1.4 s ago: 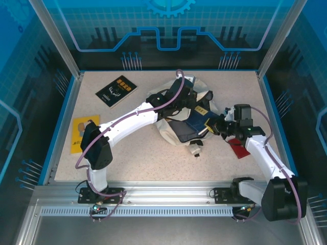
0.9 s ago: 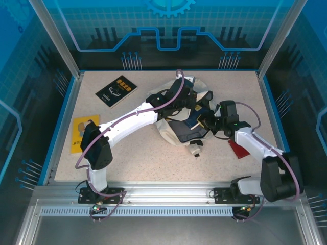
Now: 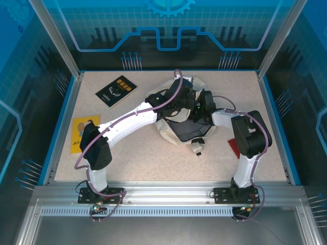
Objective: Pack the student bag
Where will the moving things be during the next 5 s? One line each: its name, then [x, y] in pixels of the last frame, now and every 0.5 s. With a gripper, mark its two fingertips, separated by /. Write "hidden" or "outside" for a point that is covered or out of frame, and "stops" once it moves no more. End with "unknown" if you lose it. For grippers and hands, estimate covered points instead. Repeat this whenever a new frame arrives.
black book with antlers: [117, 91] [117, 91] [117, 91] [117, 91] [117, 91] [117, 91] [117, 98] [120, 109] [126, 124] [127, 125] [130, 130]
robot's left gripper: [191, 97]/[192, 97] [188, 97]/[189, 97] [174, 102]/[184, 102] [128, 100]/[144, 93] [117, 100]/[131, 93] [111, 102]/[124, 94] [115, 110]/[128, 100] [123, 122]/[136, 113] [136, 136]/[150, 128] [120, 124]/[129, 118] [117, 134]/[124, 129]
robot's right gripper: [182, 109]/[183, 111] [187, 118]/[190, 125] [207, 115]/[216, 127] [199, 113]/[214, 121] [192, 114]/[206, 122] [190, 114]/[205, 122] [190, 113]/[204, 121] [190, 113]/[204, 121] [189, 114]/[203, 122] [184, 117]/[199, 125] [174, 116]/[189, 122]

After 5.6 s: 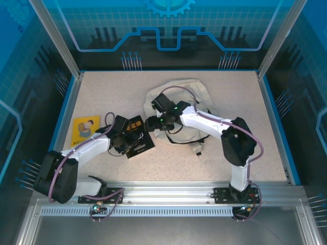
black book with antlers: [135, 137] [135, 137] [135, 137] [135, 137] [136, 136] [138, 132] [138, 131] [140, 119] [144, 100] [148, 84] [150, 82]
robot's left gripper: [129, 149]/[137, 143] [121, 149]/[128, 142] [123, 154]/[130, 147] [124, 153]/[130, 148] [127, 152]/[134, 145] [130, 145]/[135, 137] [134, 139]/[138, 133] [132, 136]/[133, 134] [131, 109]/[131, 107] [149, 95]/[150, 93] [153, 89]/[153, 87]
robot's right gripper: [149, 129]/[161, 128] [145, 133]/[153, 132] [145, 138]/[153, 136] [146, 139]/[153, 137] [145, 139]/[152, 138] [146, 138]/[153, 137] [146, 138]/[153, 137] [145, 130]/[155, 130] [157, 108]/[168, 115] [163, 94]/[168, 106] [165, 85]/[166, 99]

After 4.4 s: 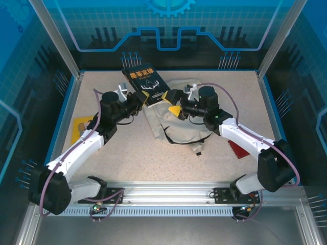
black book with antlers: [147, 84] [150, 82] [153, 80] [169, 82] [193, 85] [218, 88] [231, 102] [232, 109] [230, 114] [225, 119] [206, 119]
robot's left gripper: [147, 96]/[148, 94] [153, 90]/[153, 88] [154, 91]/[154, 89] [156, 94]/[156, 92] [157, 105]/[164, 98] [171, 123]/[184, 122] [191, 133]/[202, 136] [190, 135]/[194, 136] [190, 124]/[190, 125] [184, 101]/[185, 101] [183, 97]/[184, 98]
robot's right gripper: [163, 97]/[169, 108] [166, 86]/[167, 100] [165, 86]/[165, 95] [167, 89]/[168, 93] [185, 96]/[186, 97] [222, 96]/[223, 97] [236, 110]/[238, 111] [234, 114]/[236, 115] [237, 117]/[238, 118] [229, 124]/[230, 126] [214, 125]/[215, 126]

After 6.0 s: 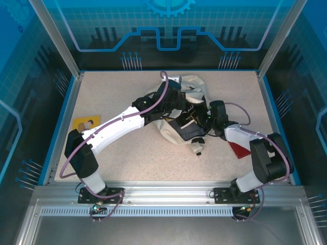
black book with antlers: [187, 112] [178, 106] [177, 106] [177, 106] [177, 106] [177, 106] hidden hidden hidden hidden hidden
yellow book: [85, 134] [85, 134] [85, 134] [85, 134] [85, 134] [85, 134] [85, 134] [85, 134] [86, 134] [93, 134] [117, 136]
robot's left gripper: [182, 97]/[182, 97] [181, 96]/[181, 96] [179, 95]/[180, 95] [179, 95]/[180, 95] [179, 95]/[179, 95] [180, 97]/[181, 97] [144, 108]/[161, 106] [95, 133]/[111, 122] [93, 139]/[104, 125] [100, 135]/[111, 122] [135, 135]/[146, 124]
robot's right gripper: [192, 115]/[193, 117] [185, 105]/[187, 108] [187, 107]/[190, 114] [187, 115]/[189, 118] [185, 112]/[186, 114] [203, 121]/[209, 128] [212, 110]/[228, 119] [193, 113]/[211, 119] [190, 113]/[207, 119] stops

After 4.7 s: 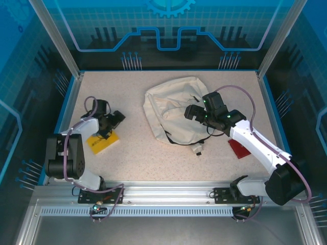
yellow book: [98, 134] [129, 137] [129, 137] [129, 137] [129, 137] [131, 135] [135, 131] [138, 129] [138, 128] [134, 119] [139, 95]
robot's left gripper: [111, 133]/[122, 120] [142, 139]/[154, 129] [116, 131]/[129, 119] [113, 147]/[124, 136] [117, 150]/[126, 141] [119, 149]/[127, 141] [123, 138]/[129, 132] [129, 134]/[131, 128] [130, 134]/[131, 131] [127, 123]/[128, 122] [133, 102]/[134, 101]
robot's right gripper: [189, 113]/[205, 119] [187, 114]/[203, 120] [147, 126]/[158, 125] [140, 135]/[147, 134] [142, 138]/[148, 137] [142, 138]/[147, 138] [144, 137]/[149, 136] [145, 136]/[151, 135] [146, 135]/[151, 135] [148, 116]/[159, 119] [156, 105]/[163, 115]

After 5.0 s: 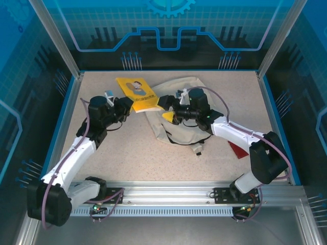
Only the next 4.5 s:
yellow book: [139, 95] [145, 91] [146, 88] [148, 88] [161, 93] [207, 84] [230, 102] [230, 107] [229, 108] [230, 110]
robot's left gripper: [133, 102]/[134, 100] [143, 98]/[143, 96] [145, 96]/[145, 94] [145, 96]/[145, 94] [143, 107]/[147, 98] [145, 116]/[158, 111] [179, 127]/[193, 127] [188, 136]/[198, 139] [191, 138]/[194, 139] [191, 130]/[192, 130]
robot's right gripper: [156, 104]/[163, 115] [156, 92]/[158, 107] [156, 93]/[157, 108] [157, 92]/[158, 100] [168, 99]/[169, 100] [211, 93]/[213, 95] [233, 108]/[235, 110] [233, 112]/[235, 114] [232, 114]/[234, 116] [234, 116]/[235, 118]

